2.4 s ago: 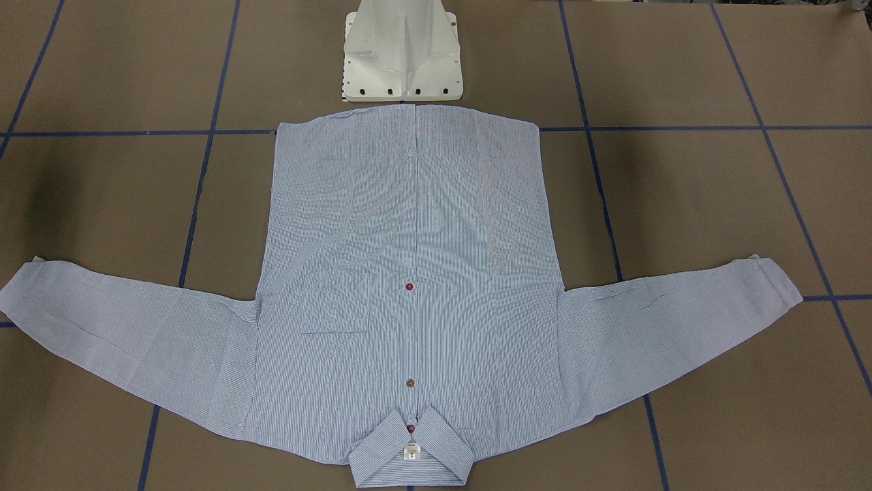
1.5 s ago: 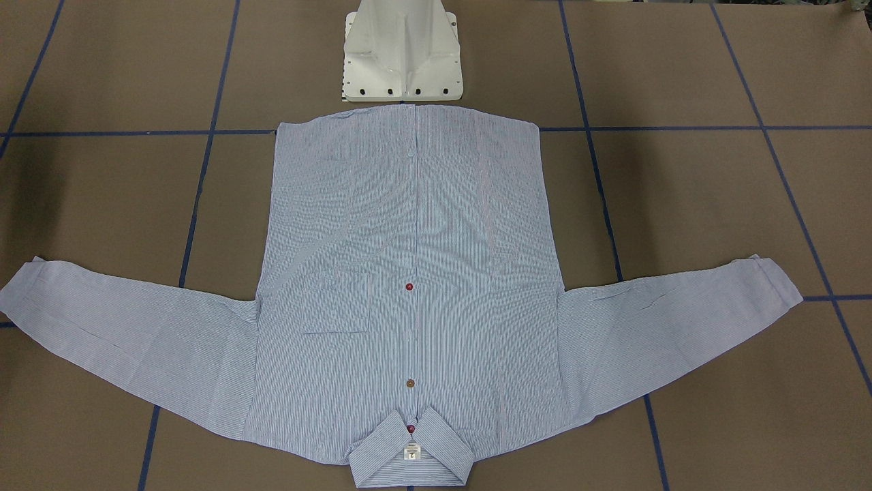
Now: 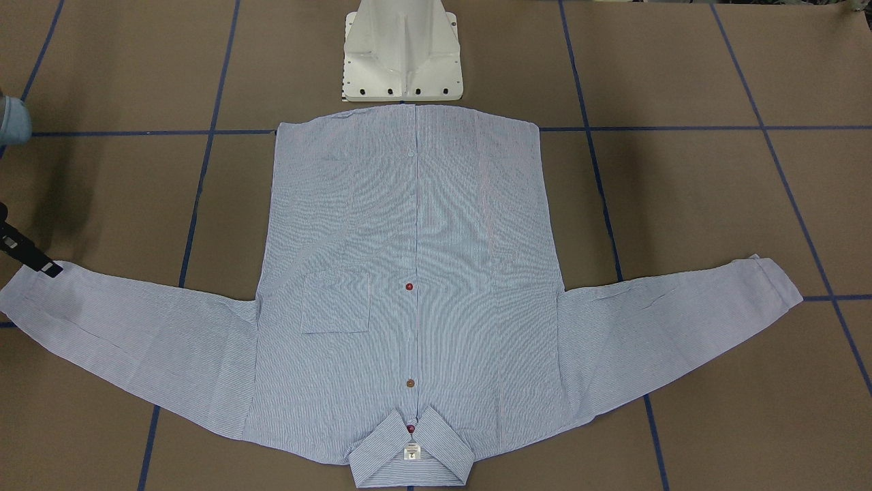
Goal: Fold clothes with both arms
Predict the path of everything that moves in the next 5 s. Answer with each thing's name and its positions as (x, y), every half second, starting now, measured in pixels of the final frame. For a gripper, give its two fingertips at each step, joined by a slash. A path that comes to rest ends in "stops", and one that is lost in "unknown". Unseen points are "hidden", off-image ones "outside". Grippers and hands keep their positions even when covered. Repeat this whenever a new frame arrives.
blue striped shirt: (403, 299) (403, 299) (403, 299) (403, 299) (403, 299) (410, 299) (431, 300) (453, 301) (461, 301) stops
robot's right gripper: (58, 273)/(36, 256) (51, 269)/(31, 251) (47, 270)/(31, 254) (43, 266)/(37, 261) (38, 264)/(38, 263) (80, 280)/(79, 280) (239, 303)/(239, 303) (382, 304)/(381, 303) (465, 284)/(464, 284) (479, 281)/(479, 281) (493, 283)/(485, 282)

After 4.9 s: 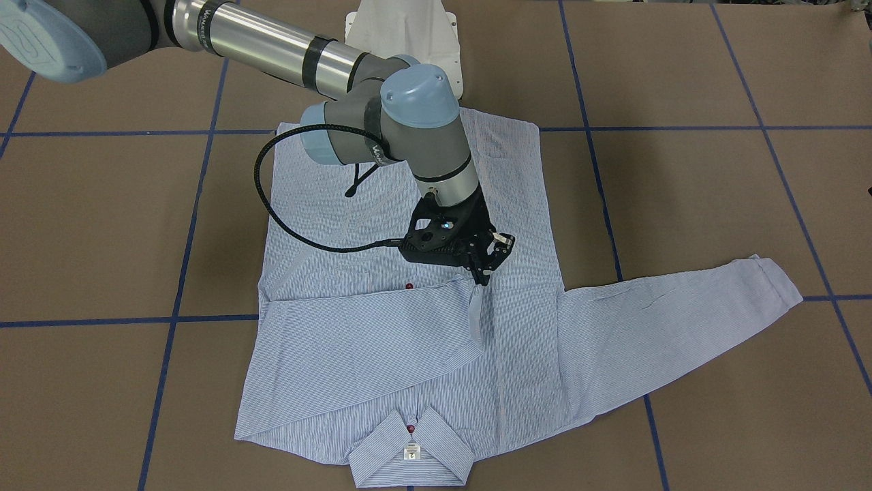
blue striped shirt: (463, 300) (463, 300) (463, 300) (463, 300) (463, 300) (463, 300) (463, 300) (463, 300) (463, 300) (458, 300) (444, 298)
robot's left gripper: outside outside/(859, 199) outside/(827, 213) (848, 236)/(810, 233) (813, 243)/(780, 245) (802, 254)/(771, 258) (792, 267)/(767, 271) (780, 267)/(757, 270) (771, 268)/(760, 269) (758, 268)/(758, 268) (701, 312)/(701, 312)
robot's right gripper: (486, 282)/(483, 282) (522, 275)/(485, 270) (523, 277)/(480, 269) (463, 304)/(416, 291) (414, 327)/(370, 310) (406, 332)/(361, 314) (403, 332)/(359, 314) (403, 331)/(359, 314) (404, 330)/(360, 313) (405, 330)/(361, 312) (320, 334)/(278, 315)

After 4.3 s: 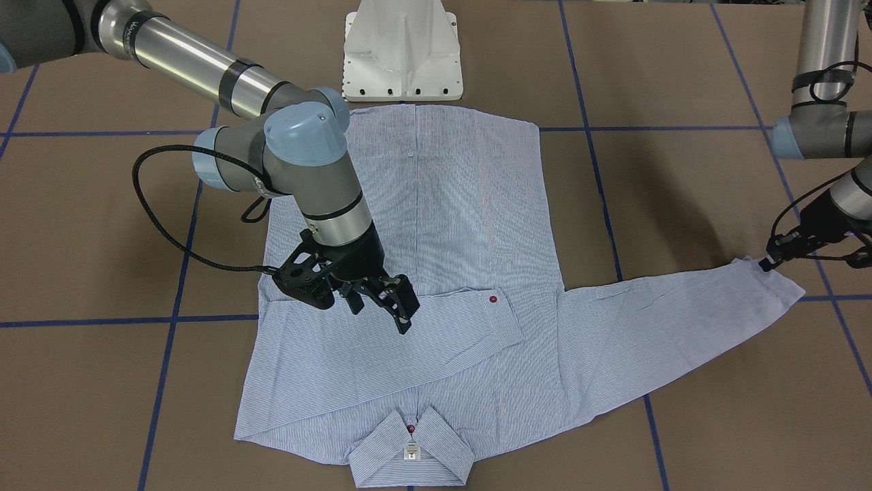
blue striped shirt: (463, 300) (450, 299) (436, 298) (426, 296) (418, 294) stops
robot's left gripper: (763, 268)/(763, 268) (736, 290)/(736, 290) (624, 322)/(623, 322) (465, 301)/(465, 301) (369, 287)/(368, 287) (345, 276)/(345, 276) (328, 269)/(323, 268) (333, 263)/(300, 260) (412, 226)/(380, 220) (484, 214)/(454, 207) (509, 201)/(468, 192)
robot's right gripper: (405, 330)/(361, 312) (372, 332)/(329, 313) (236, 341)/(195, 322) (165, 340)/(125, 321) (159, 333)/(120, 316) (159, 329)/(119, 312) (152, 322)/(113, 306) (179, 309)/(140, 294) (294, 242)/(258, 229) (322, 165)/(293, 153) (298, 142)/(273, 128)

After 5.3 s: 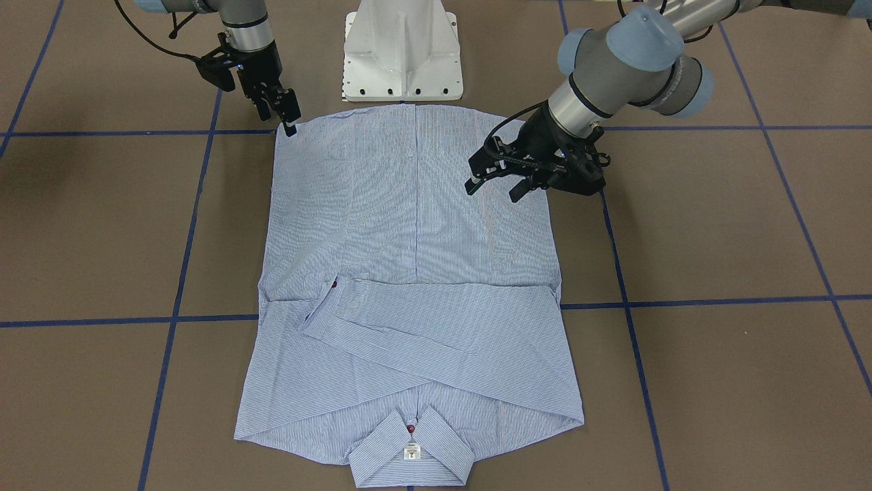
robot's left gripper: (509, 200)/(469, 192) (511, 203)/(470, 196) (511, 203)/(471, 197) (511, 204)/(471, 199) (506, 181)/(469, 178) (523, 143)/(489, 142) (550, 131)/(521, 133) (546, 128)/(518, 133) (543, 128)/(519, 133) (533, 132)/(529, 133) (527, 115)/(527, 115)
robot's right gripper: (292, 135)/(268, 121) (295, 133)/(272, 119) (297, 133)/(277, 119) (289, 130)/(286, 128) (288, 126)/(287, 126) stops

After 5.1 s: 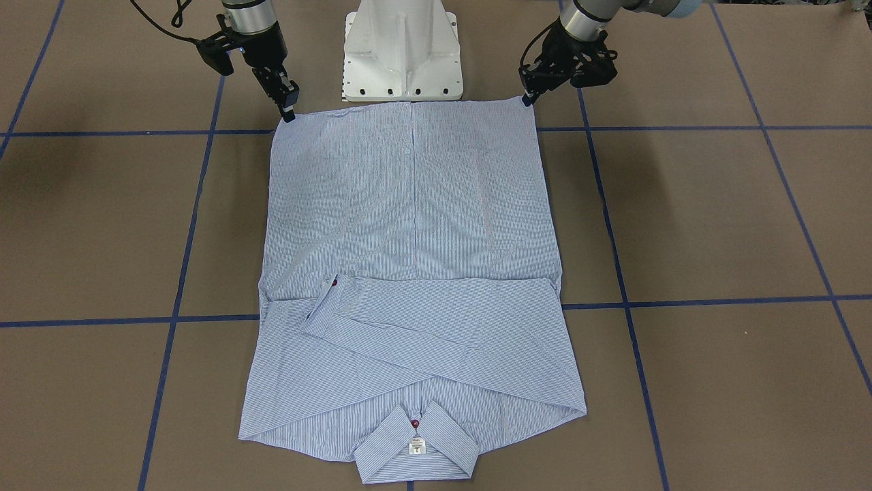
blue striped shirt: (411, 288) (411, 288) (411, 289) (411, 297) (412, 312) (412, 330) (413, 347) (413, 352) stops
robot's left gripper: (525, 106)/(525, 106) (525, 108)/(524, 109) (548, 139)/(547, 139) (573, 148)/(573, 149) (571, 167)/(571, 167) (565, 247)/(565, 247) (575, 304)/(575, 304) (581, 339)/(580, 340) (581, 369)/(581, 370) (594, 397)/(592, 399) (606, 389)/(590, 411)
robot's right gripper: (290, 121)/(290, 121) (279, 129)/(278, 128) (253, 153)/(253, 152) (237, 167)/(237, 166) (241, 195)/(241, 195) (220, 252)/(220, 252) (233, 299)/(233, 299) (239, 344)/(239, 344) (253, 379)/(253, 378) (247, 418)/(245, 407) (243, 436)/(238, 396)

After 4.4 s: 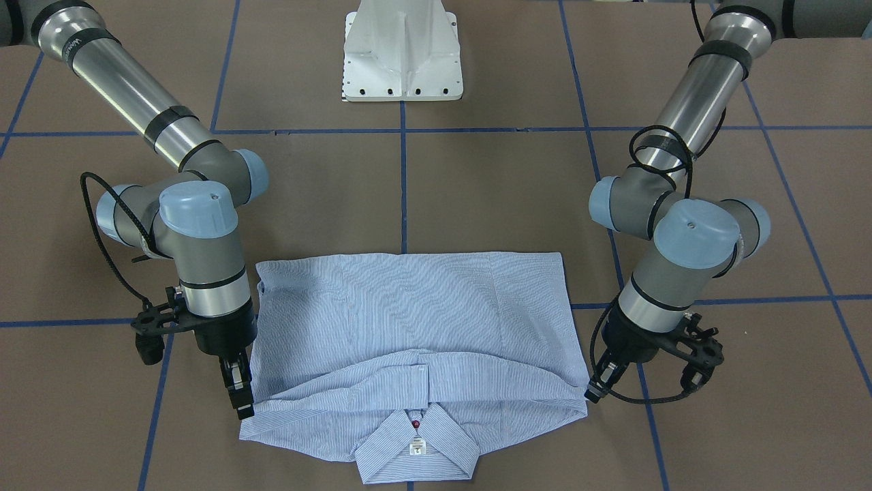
blue striped shirt: (413, 357) (413, 357) (413, 357) (413, 357) (413, 357) (413, 357) (406, 348) (386, 310) (357, 241) (347, 220) (347, 220)
robot's left gripper: (592, 395)/(591, 397) (604, 392)/(591, 410) (612, 373)/(587, 404) (609, 368)/(583, 397) (608, 367)/(582, 396) (607, 367)/(582, 396) (606, 367)/(580, 396) (600, 363)/(574, 391) (584, 335)/(556, 358) (549, 272)/(519, 285) (525, 211)/(496, 220)
robot's right gripper: (245, 412)/(244, 408) (243, 438)/(237, 400) (256, 350)/(248, 320) (264, 285)/(253, 262) (275, 279)/(263, 257) (280, 275)/(276, 265) (281, 264)/(281, 264) (278, 192)/(278, 192) (289, 91)/(289, 90) (289, 83)/(273, 73) (286, 154)/(266, 140)

